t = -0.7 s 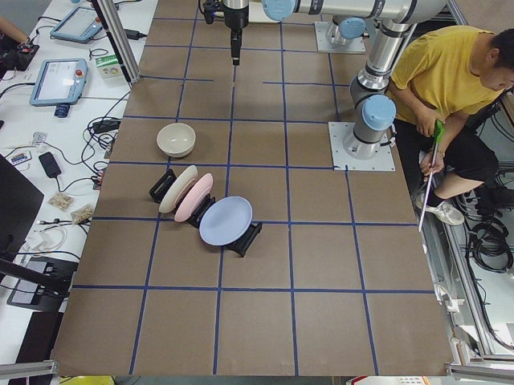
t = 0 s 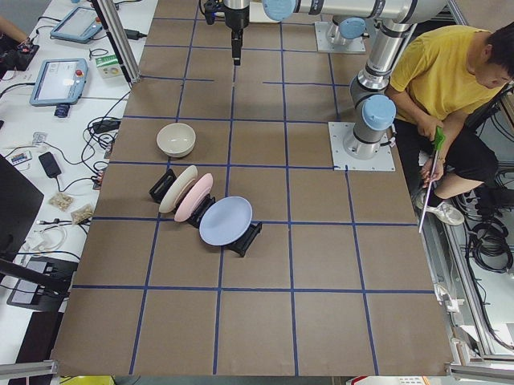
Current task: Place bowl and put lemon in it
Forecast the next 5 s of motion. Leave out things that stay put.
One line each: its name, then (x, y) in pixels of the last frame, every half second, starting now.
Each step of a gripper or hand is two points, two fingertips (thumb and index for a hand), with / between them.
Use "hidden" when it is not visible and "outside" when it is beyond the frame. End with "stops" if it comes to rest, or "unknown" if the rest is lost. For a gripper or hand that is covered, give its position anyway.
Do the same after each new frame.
cream bowl: (176, 140) (176, 140) (176, 140) (176, 140) (176, 140) (176, 140) (178, 133) (199, 97) (219, 73) (226, 71) (227, 72)
reacher tool with green handle: (430, 178) (434, 166) (438, 155) (440, 142) (439, 143) (438, 149) (435, 149) stops
right gripper: (237, 66)/(237, 62) (212, 90)/(208, 86) (188, 115)/(181, 110) (174, 153)/(170, 146) (171, 162)/(168, 155) (173, 158)/(170, 154) (174, 152)/(172, 148) (197, 113)/(195, 109) (218, 87)/(217, 84) (224, 84)/(223, 80) (223, 85)/(222, 79)
hand on the left: (443, 128)/(433, 140) outside outside (444, 136)/(439, 143) (443, 140)/(438, 147) (442, 145)/(436, 152) (459, 147)/(453, 152) (468, 149)/(463, 155) stops
hand on the right: (426, 171)/(427, 182) (429, 160)/(428, 170) (431, 149)/(428, 158) (420, 135)/(416, 142) (415, 132)/(412, 140) (413, 133)/(412, 142) (416, 133)/(413, 143) stops

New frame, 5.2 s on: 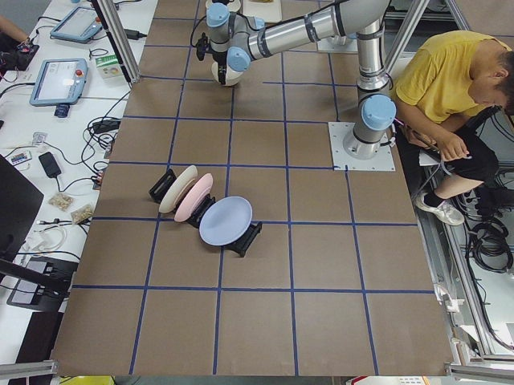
reacher tool with green handle: (432, 146) (432, 147) (433, 147) (434, 148) (437, 151) (437, 155) (435, 159) (434, 163) (432, 171) (429, 181) (428, 187)
right gripper: (222, 85)/(222, 79) (227, 79)/(226, 73) (231, 73)/(230, 68) (234, 69)/(234, 64) stops
hand on the left: (467, 151)/(462, 157) (468, 151)/(463, 157) (470, 151)/(464, 158) (466, 151)/(461, 158) (449, 148)/(445, 156) (441, 145)/(436, 154) (439, 142)/(433, 153) (437, 140)/(429, 151) (435, 135)/(427, 146) (432, 128)/(424, 140) (430, 124)/(422, 136)
hand on the right: (417, 134)/(417, 144) (417, 134)/(417, 144) (417, 135)/(416, 144) (416, 135)/(416, 144) (413, 135)/(414, 144) (415, 142)/(417, 151) (421, 153)/(422, 163) (426, 164)/(427, 176) (428, 168)/(428, 181) stops

